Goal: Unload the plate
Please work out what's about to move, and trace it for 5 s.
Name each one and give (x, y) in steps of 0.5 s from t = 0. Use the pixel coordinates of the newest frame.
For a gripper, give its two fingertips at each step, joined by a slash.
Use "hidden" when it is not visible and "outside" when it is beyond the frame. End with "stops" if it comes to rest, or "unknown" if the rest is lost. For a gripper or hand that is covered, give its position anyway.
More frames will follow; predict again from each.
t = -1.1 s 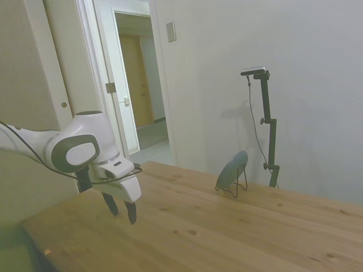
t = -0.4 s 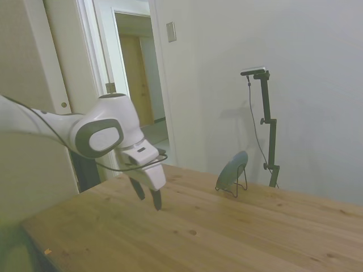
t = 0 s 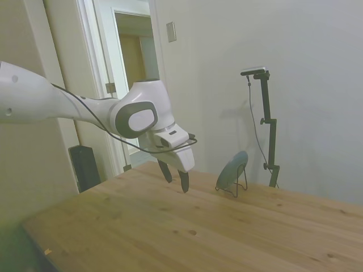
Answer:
teal plate: (233, 170) (233, 170) (233, 170) (233, 170) (233, 170) (233, 170) (233, 170) (233, 170) (232, 170) (227, 165) (211, 146)
black wire plate stand: (233, 181) (233, 181) (233, 181) (233, 181) (233, 181) (233, 181) (233, 181) (233, 181) (231, 181) (225, 180) (221, 179)
gripper: (185, 195)/(171, 185) (202, 174)/(188, 166) (234, 165)/(221, 157) (233, 159)/(220, 153) (234, 161)/(221, 157) (237, 162)/(224, 159) (238, 162)/(225, 159) (238, 162)/(228, 160) (236, 162)/(231, 161) (234, 161)/(234, 161) (226, 139)/(226, 139)

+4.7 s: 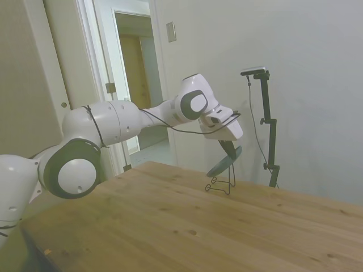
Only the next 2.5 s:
teal plate: (224, 162) (203, 135) (187, 168) (171, 201) (171, 215) (172, 219)
gripper: (234, 157)/(234, 157) (209, 129)/(209, 129) (183, 150)/(183, 150) (185, 202)/(185, 202) (188, 227)/(188, 227) (190, 228)/(190, 228)

